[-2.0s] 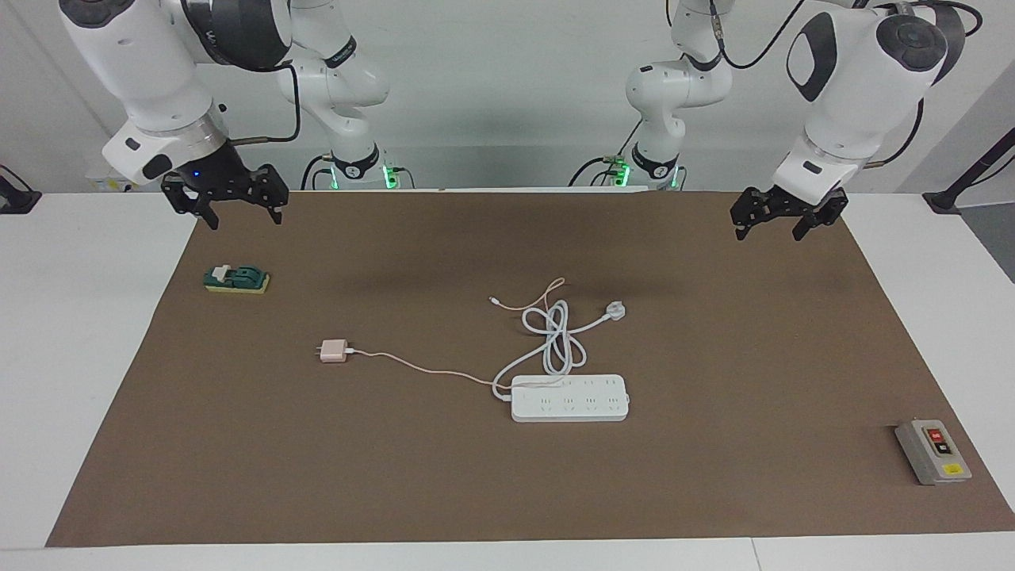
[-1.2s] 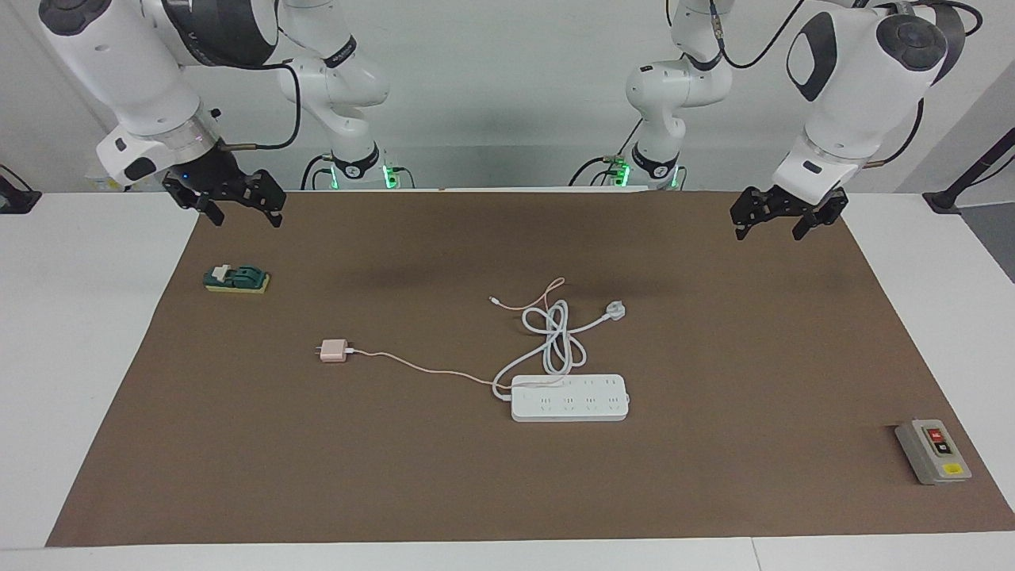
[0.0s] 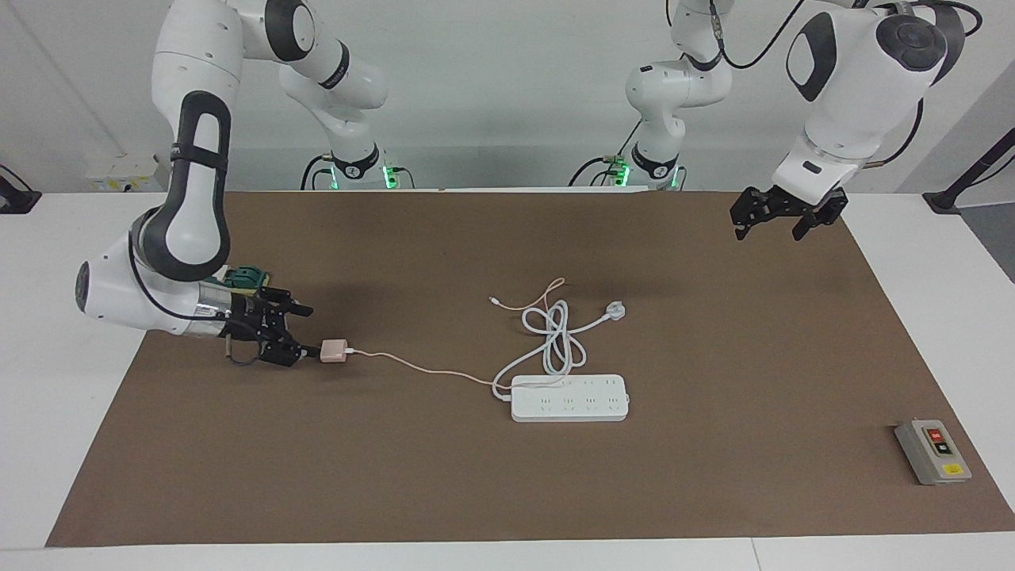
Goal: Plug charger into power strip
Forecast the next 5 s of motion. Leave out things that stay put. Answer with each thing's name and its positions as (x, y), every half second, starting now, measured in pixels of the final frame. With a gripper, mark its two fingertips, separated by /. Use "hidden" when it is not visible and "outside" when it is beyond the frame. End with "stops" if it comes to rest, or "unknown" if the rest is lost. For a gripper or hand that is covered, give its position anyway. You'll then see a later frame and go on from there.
pink charger: (333, 351) (333, 351) (333, 351) (339, 352) (370, 347) (440, 327) (553, 312) (574, 312) stops
robot's left gripper: (743, 235)/(795, 234) (742, 235)/(795, 234) (742, 235)/(795, 234) (741, 235)/(794, 234) (730, 252)/(779, 245) (682, 271)/(728, 266) (666, 276)/(709, 271) (676, 285)/(710, 279) (660, 312)/(680, 304) (638, 311)/(650, 318) (613, 309)/(624, 326)
robot's right gripper: (315, 317)/(321, 354) (329, 333)/(330, 372) (331, 338)/(335, 375) (336, 347)/(338, 366) (369, 338)/(372, 359) (463, 315)/(467, 339) (558, 304)/(562, 327) (569, 305)/(573, 328) stops

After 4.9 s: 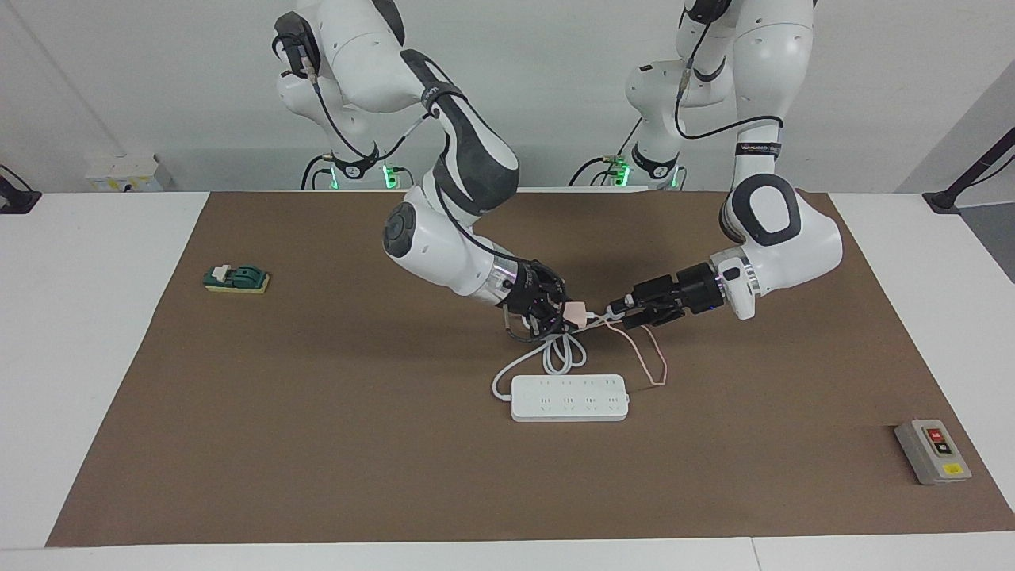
robot's left gripper: (616, 310)/(626, 324) (598, 308)/(606, 328) (582, 301)/(586, 322) (573, 298)/(577, 321) (595, 299)/(588, 324) (588, 301)/(581, 324) (585, 300)/(577, 321) (578, 299)/(572, 318) (575, 303)/(571, 316) (574, 308)/(572, 315) (590, 309)/(590, 316)
robot's right gripper: (568, 305)/(572, 328) (569, 305)/(572, 328) (569, 305)/(573, 327) (569, 305)/(573, 327) (569, 305)/(573, 327) (569, 305)/(573, 327) (569, 305)/(573, 327) (569, 305)/(573, 327) (569, 305)/(573, 327) (570, 302)/(574, 328) (553, 299)/(558, 344)

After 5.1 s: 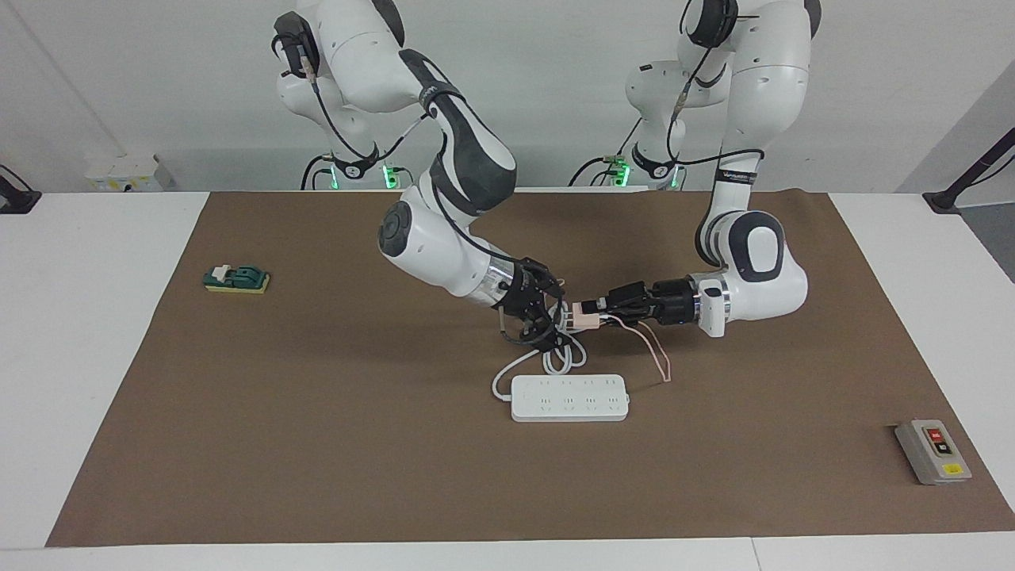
pink charger: (585, 317) (633, 332) (626, 355) (630, 370) (624, 382) (623, 382) (618, 381) (613, 378) stops
robot's left gripper: (604, 312)/(606, 319) (631, 321)/(640, 331) (625, 346)/(635, 358) (642, 368)/(651, 381) (625, 378)/(631, 390) (629, 378)/(635, 391) (623, 376)/(628, 389) (617, 374)/(622, 386) stops
robot's right gripper: (536, 303)/(540, 350) (473, 310)/(476, 356) (384, 302)/(411, 332) (289, 313)/(343, 316) (214, 268)/(276, 263) (223, 217)/(282, 213) stops

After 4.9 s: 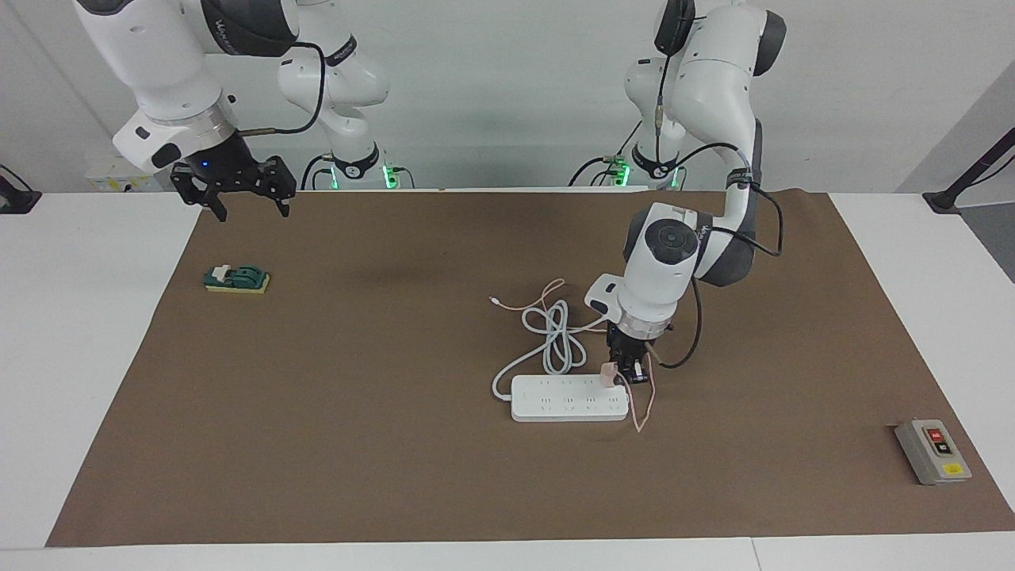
robot's left gripper: (614, 369)/(619, 382) (614, 369)/(619, 382) (615, 371)/(619, 384) (615, 371)/(619, 385) (615, 372)/(619, 386) (616, 372)/(619, 386) (609, 370)/(615, 392) (610, 356)/(628, 400) (679, 307)/(715, 349) (712, 231)/(767, 255) (741, 228)/(794, 232)

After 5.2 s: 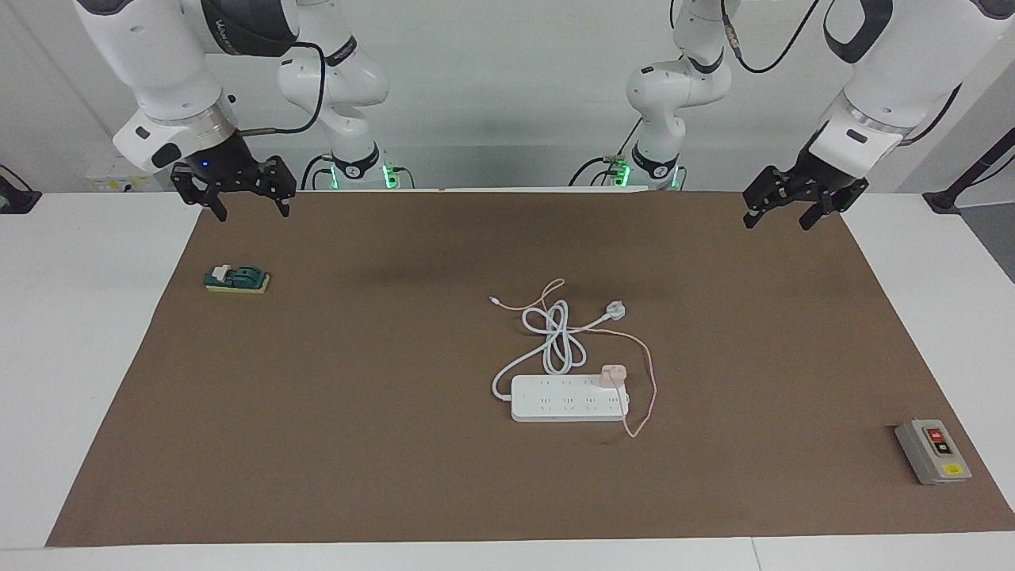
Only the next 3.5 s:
robot's left gripper: (750, 223)/(802, 224) (756, 217)/(808, 217) (744, 208)/(799, 206) (728, 207)/(782, 205) (734, 212)/(787, 210) (733, 217)/(786, 215) stops

